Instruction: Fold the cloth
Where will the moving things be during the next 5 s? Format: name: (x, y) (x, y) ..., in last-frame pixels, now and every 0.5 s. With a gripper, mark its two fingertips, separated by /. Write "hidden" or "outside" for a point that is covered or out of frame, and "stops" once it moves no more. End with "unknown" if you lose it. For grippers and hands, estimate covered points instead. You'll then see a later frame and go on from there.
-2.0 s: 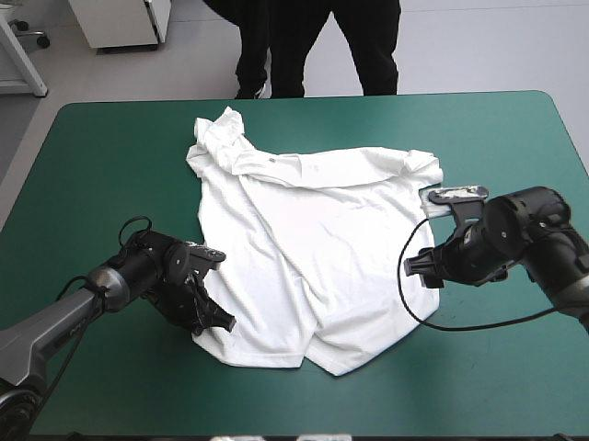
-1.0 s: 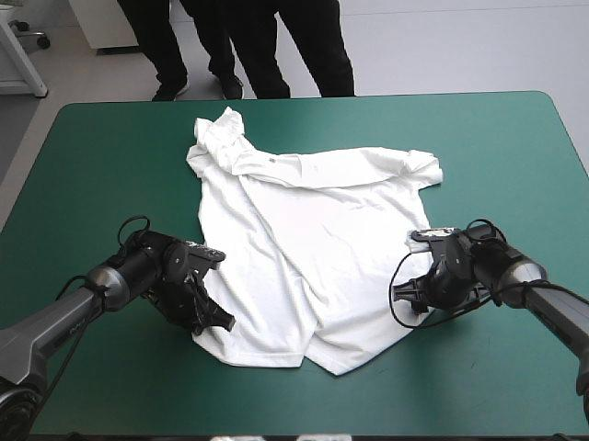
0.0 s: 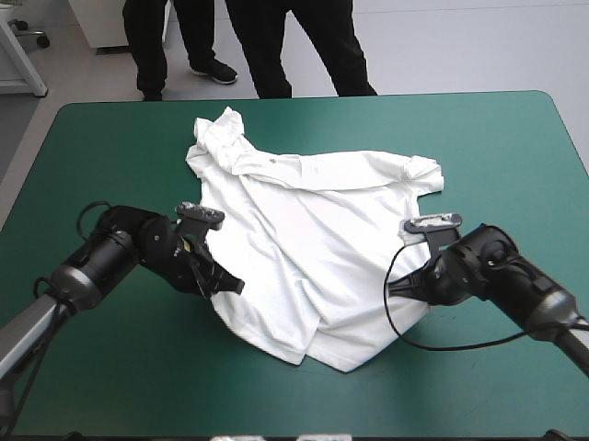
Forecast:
white T-shirt: (312, 238) (323, 181) (329, 152) (329, 164) (333, 83) (335, 104) (339, 136) (342, 179) (336, 217) (333, 243) (331, 252)
left gripper: (208, 294)/(214, 295) (165, 118)/(170, 121) (138, 11)/(144, 15) outside outside outside (222, 82)/(228, 85) (217, 196)/(222, 198) (202, 297)/(208, 299) (189, 345)/(195, 348) (184, 370)/(191, 372)
right gripper: (424, 300)/(431, 300) (469, 125)/(476, 124) (496, 18)/(503, 17) outside outside outside (457, 135)/(463, 135) (459, 223)/(466, 223) (469, 294)/(475, 294) (480, 331)/(486, 330) (480, 345)/(487, 345)

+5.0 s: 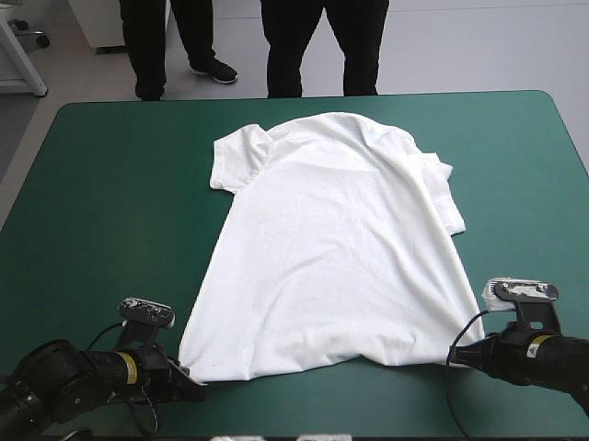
left gripper: (184, 370)/(190, 373) (179, 355)/(213, 358) (189, 304)/(222, 309) (200, 252)/(231, 259) (209, 219)/(236, 227) (214, 223)/(235, 231) (219, 227)/(235, 234) (227, 230)/(235, 234) stops
right gripper: (480, 345)/(487, 345) (482, 313)/(524, 310) (492, 295)/(536, 293) (502, 277)/(547, 275) (507, 264)/(554, 262) (504, 259)/(551, 258) (498, 253)/(544, 252) (470, 238)/(513, 239) (441, 235)/(480, 236) (430, 242)/(463, 244) (430, 251)/(451, 252)

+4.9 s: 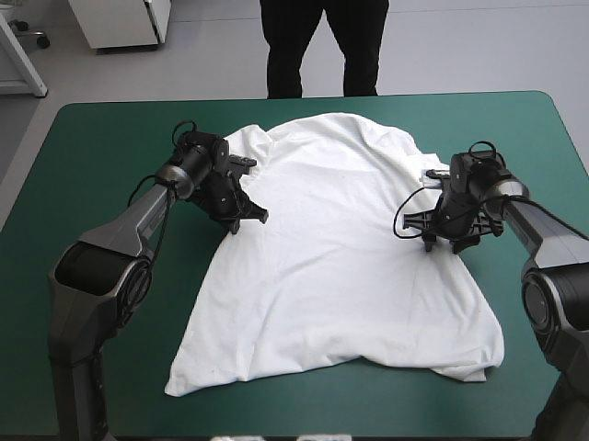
white T-shirt: (332, 255) (332, 251) (338, 217) (342, 165) (342, 116) (338, 108) (329, 164) (322, 218) (321, 239) (321, 248) (321, 255)
left gripper: (230, 232)/(235, 233) (228, 221)/(232, 223) (206, 152)/(211, 154) (191, 83)/(197, 86) (189, 38)/(196, 41) (192, 58)/(198, 61) (199, 178)/(205, 180) (194, 269)/(200, 271) (183, 286)/(195, 285) (171, 281)/(190, 278) (156, 265)/(182, 261)
right gripper: (428, 251)/(456, 253) (437, 243)/(443, 242) (460, 174)/(466, 174) (472, 108)/(479, 108) (468, 69)/(475, 69) (457, 85)/(463, 85) (435, 186)/(441, 186) (433, 267)/(439, 267) (435, 280)/(450, 281) (437, 273)/(464, 274) (447, 261)/(483, 262)

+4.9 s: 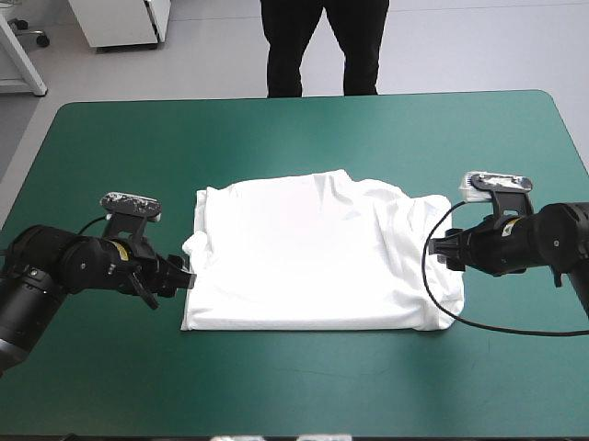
white T-shirt: (321, 255) (321, 255) (321, 255) (321, 255) (320, 255) (318, 254) (310, 254) stops
left gripper: (156, 266)/(183, 262) (150, 259)/(177, 256) (149, 258)/(176, 255) (149, 258)/(176, 255) (149, 258)/(176, 255) (149, 258)/(176, 255) (149, 258)/(176, 255) (149, 259)/(176, 256) (149, 261)/(175, 259) (149, 271)/(177, 267) (156, 295)/(187, 290)
right gripper: (445, 264)/(481, 264) (457, 243)/(492, 247) (449, 232)/(482, 240) (448, 245)/(471, 251) (447, 258)/(460, 262) (434, 265)/(439, 267) (389, 258)/(395, 261) (371, 265)/(384, 267) (378, 263)/(409, 264) (419, 272)/(455, 273) (433, 296)/(470, 298)

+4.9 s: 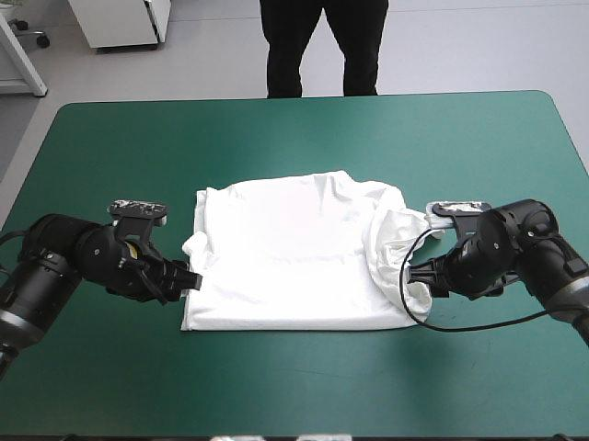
white T-shirt: (307, 254) (307, 254) (307, 254) (307, 254) (307, 254) (307, 254) (314, 236) (320, 217) (323, 208) (323, 205) (322, 203)
left gripper: (155, 288)/(185, 281) (161, 315)/(191, 314) (174, 322)/(195, 326) (185, 324)/(194, 326) (188, 324)/(193, 326) (188, 324)/(193, 326) (195, 279)/(201, 281) (203, 231)/(209, 233) (213, 195)/(218, 197) (213, 185)/(223, 188) (209, 184)/(227, 188)
right gripper: (433, 295)/(470, 297) (433, 298)/(470, 300) (433, 299)/(469, 301) (422, 301)/(459, 304) (414, 308)/(440, 310) (407, 316)/(419, 318) (415, 273)/(424, 275) (423, 229)/(430, 230) (423, 196)/(429, 196) (416, 184)/(430, 185) (407, 178)/(433, 181)

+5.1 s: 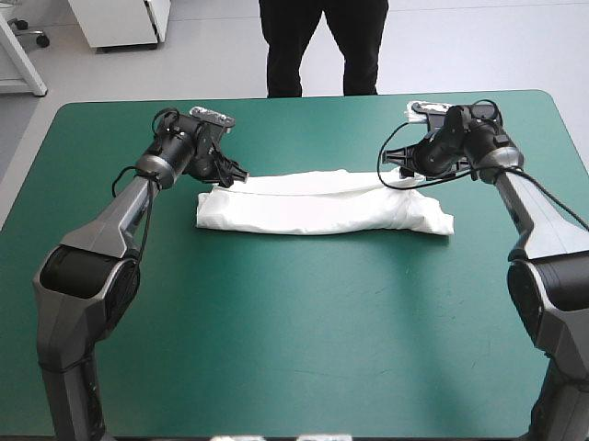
white T-shirt: (322, 203) (322, 203) (322, 203) (322, 203) (322, 204) (322, 204) (317, 198) (310, 192) (305, 189) (303, 189) (289, 191)
left gripper: (208, 184)/(227, 187) (240, 171)/(263, 172) (277, 182)/(294, 182) (310, 202)/(317, 204) (311, 207)/(318, 208) (313, 211)/(319, 212) (314, 213)/(320, 214) (314, 214)/(321, 215) (299, 205)/(306, 206) (260, 183)/(267, 185) (205, 212)/(213, 215)
right gripper: (405, 176)/(433, 180) (408, 171)/(437, 175) (408, 171)/(437, 175) (408, 176)/(437, 181) (409, 189)/(440, 195) (410, 203)/(444, 209) (393, 191)/(418, 197) (372, 173)/(386, 178) (359, 165)/(368, 169) (360, 165)/(369, 170) (327, 168)/(335, 172)

